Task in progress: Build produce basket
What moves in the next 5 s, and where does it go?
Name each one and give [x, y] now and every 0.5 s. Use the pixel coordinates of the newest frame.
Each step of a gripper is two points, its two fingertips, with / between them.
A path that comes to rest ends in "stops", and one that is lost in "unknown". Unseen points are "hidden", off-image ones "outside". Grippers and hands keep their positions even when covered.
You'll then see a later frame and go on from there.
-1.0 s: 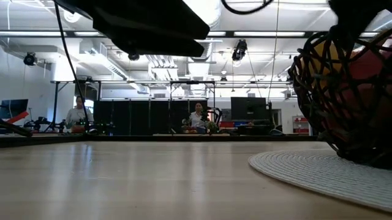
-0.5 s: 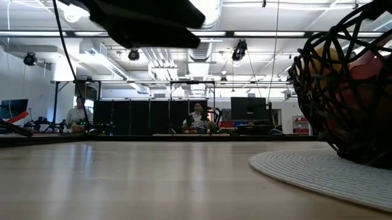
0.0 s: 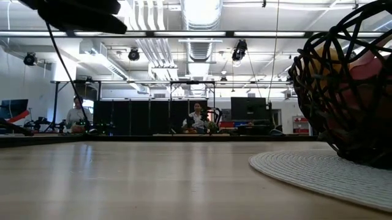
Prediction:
robot's left gripper: [126, 29]/[121, 12] [134, 35]/[135, 22] [131, 28]/[132, 18] [118, 42]/[118, 41] [103, 60]/[103, 60] [101, 62]/[101, 62] [101, 71]/[101, 71] [104, 72]/[104, 72] [105, 82]/[105, 82] [105, 86]/[105, 86] [102, 52]/[102, 52]
robot's right gripper: outside outside outside [332, 14]/[332, 14] [325, 52]/[325, 52] [306, 76]/[306, 76] [304, 77]/[304, 77] [309, 76]/[309, 76] [307, 79]/[307, 79] stops

